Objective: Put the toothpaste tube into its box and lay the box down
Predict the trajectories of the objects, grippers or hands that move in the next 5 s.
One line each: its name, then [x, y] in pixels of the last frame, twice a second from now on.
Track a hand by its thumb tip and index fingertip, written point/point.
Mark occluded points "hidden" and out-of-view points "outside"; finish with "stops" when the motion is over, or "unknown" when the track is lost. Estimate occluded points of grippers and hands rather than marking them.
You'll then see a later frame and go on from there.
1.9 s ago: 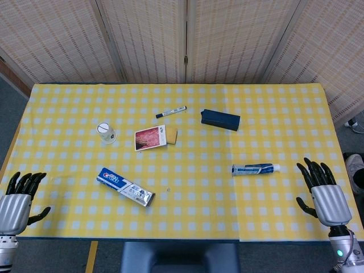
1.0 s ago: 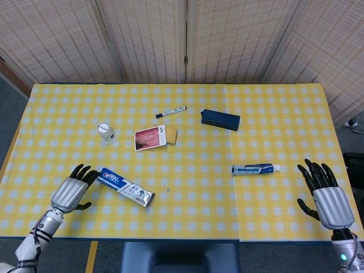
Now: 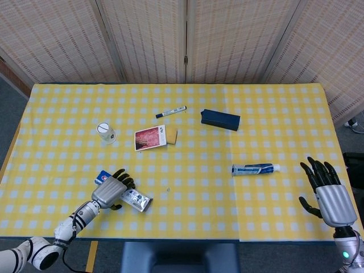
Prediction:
blue and silver toothpaste box: [123, 191] [123, 192] [119, 188] [117, 185] [118, 185] [118, 184] [116, 184] [113, 181] [107, 180] [101, 179] [97, 178]
left robot hand: [121, 206]/[135, 187] [120, 203]/[131, 188] [117, 198]/[125, 183] [118, 194]/[125, 179] [118, 194]/[127, 177] [118, 192]/[124, 176] [118, 191]/[122, 174] [116, 189]/[119, 172] [109, 188]/[110, 170] [103, 187]/[103, 169] [99, 186]/[100, 168]
right robot hand: [300, 197]/[301, 163] [300, 197]/[301, 163] [298, 198]/[299, 163] [299, 197]/[300, 163] [299, 197]/[300, 163] [300, 197]/[301, 162] [300, 197]/[301, 162] [299, 195]/[300, 161] [286, 184]/[282, 159] [271, 177]/[264, 158] [258, 177]/[251, 160]

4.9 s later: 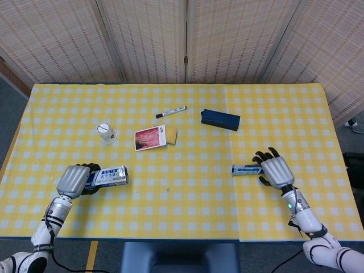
blue and silver toothpaste box: [98, 179] [96, 177] [93, 177] [90, 176] [104, 173] [121, 169] [145, 175] [154, 171] [162, 173] [167, 172] [170, 171]
toothpaste tube with white cap: [255, 169] [255, 169] [253, 167] [250, 163] [251, 157] [253, 151] [249, 148] [234, 146] [225, 141] [216, 138] [209, 137]
left robot hand: [100, 187]/[100, 168] [97, 185]/[97, 168] [94, 185]/[94, 167] [92, 184]/[90, 166] [105, 181]/[102, 163] [120, 179]/[117, 159] [144, 184]/[142, 163] [153, 181]/[150, 159] [161, 182]/[158, 161] [167, 182]/[163, 160] [169, 181]/[165, 159]
right robot hand: [260, 177]/[253, 160] [252, 176]/[245, 161] [249, 172]/[244, 160] [245, 166]/[243, 158] [250, 161]/[249, 148] [255, 155]/[255, 139] [251, 152]/[250, 135] [237, 149]/[240, 133] [227, 143]/[232, 126] [218, 140]/[225, 124] [210, 138]/[218, 123]

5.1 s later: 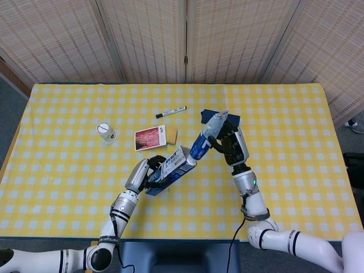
blue and silver toothpaste box: [170, 171] [171, 173] [171, 170] [169, 166] [164, 163] [163, 162] [159, 157] [152, 155] [141, 150] [122, 146] [119, 146]
toothpaste tube with white cap: [208, 136] [208, 133] [200, 137] [190, 143] [184, 147] [180, 145] [174, 139] [165, 138] [150, 135] [126, 132] [122, 136]
left robot hand: [169, 181]/[166, 159] [170, 182]/[167, 160] [171, 178]/[166, 157] [167, 176]/[163, 154] [165, 173]/[160, 151] [163, 171]/[157, 149] [160, 166]/[152, 145] [153, 164]/[144, 145] [142, 159]/[131, 140] [124, 156]/[111, 137] [121, 157]/[107, 136]
right robot hand: [209, 138]/[217, 122] [210, 133]/[217, 118] [201, 137]/[209, 122] [192, 144]/[199, 129] [188, 150]/[190, 133] [193, 149]/[195, 128] [202, 147]/[200, 122] [226, 143]/[224, 116] [235, 151]/[239, 119] [244, 157]/[251, 122] [247, 158]/[255, 123]

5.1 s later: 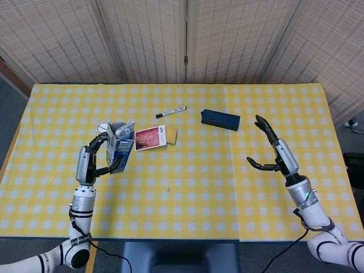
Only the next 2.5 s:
blue and silver toothpaste box: [120, 147] [119, 147] [117, 165] [116, 180] [120, 190] [121, 191]
toothpaste tube with white cap: [122, 138] [122, 144] [123, 155] hidden hidden hidden
left robot hand: [122, 157]/[108, 135] [122, 156]/[108, 135] [120, 174]/[113, 155] [118, 189]/[116, 170] [125, 198]/[126, 178] [120, 200]/[122, 172]
right robot hand: [247, 158]/[255, 123] [247, 158]/[255, 123] [253, 168]/[258, 130] [259, 176]/[261, 139] [261, 178]/[264, 142] [270, 180]/[271, 144]

